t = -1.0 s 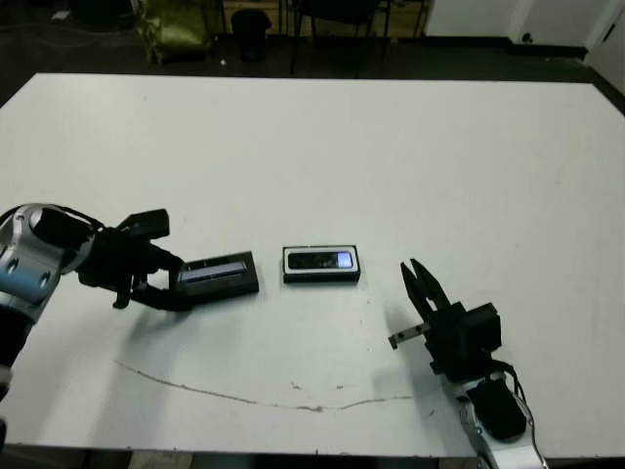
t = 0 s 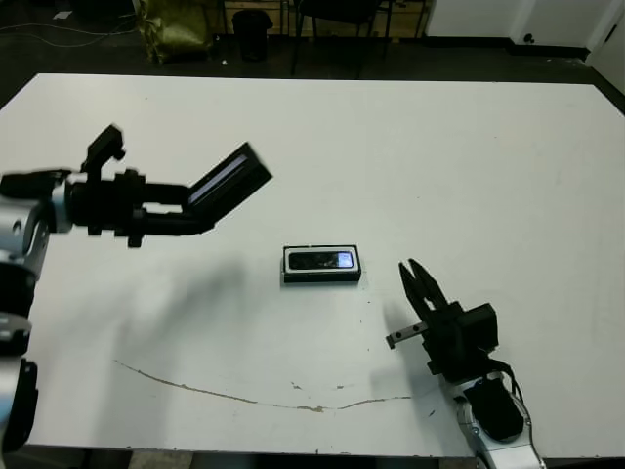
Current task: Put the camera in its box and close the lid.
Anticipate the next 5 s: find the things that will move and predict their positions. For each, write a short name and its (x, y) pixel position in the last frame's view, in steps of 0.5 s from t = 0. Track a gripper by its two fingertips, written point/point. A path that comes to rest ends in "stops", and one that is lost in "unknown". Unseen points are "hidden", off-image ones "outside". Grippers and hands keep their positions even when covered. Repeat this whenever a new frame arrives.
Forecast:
black box lid: (227, 189) (264, 204) (302, 220) (316, 228) (320, 239) (319, 246) (313, 248) (309, 252) (311, 254) (316, 256) (323, 257)
left gripper: (209, 197)/(214, 226) (243, 206)/(246, 235) (277, 214)/(278, 245) (290, 219)/(290, 252) (293, 228)/(293, 261) (292, 235)/(293, 267) (287, 237)/(288, 269) (284, 241)/(284, 274) (285, 245)/(287, 278) (290, 248)/(292, 280) (297, 248)/(296, 280)
right gripper: (399, 262)/(409, 258) (416, 256)/(426, 252) (433, 250)/(443, 247) (451, 245)/(462, 243) (455, 246)/(466, 244) (452, 249)/(462, 247) (451, 251)/(461, 249) stops

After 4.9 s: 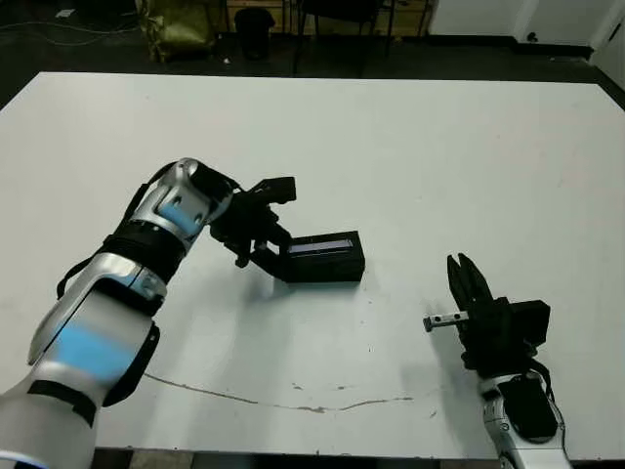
left gripper: (296, 248)/(295, 280) (302, 248)/(300, 281) (313, 245)/(310, 285) (321, 239)/(316, 292) (320, 234)/(314, 292) (344, 228)/(337, 289) (347, 195)/(355, 252) (324, 179)/(339, 204) (322, 194)/(334, 199) (327, 213)/(336, 216) (324, 225)/(333, 228)

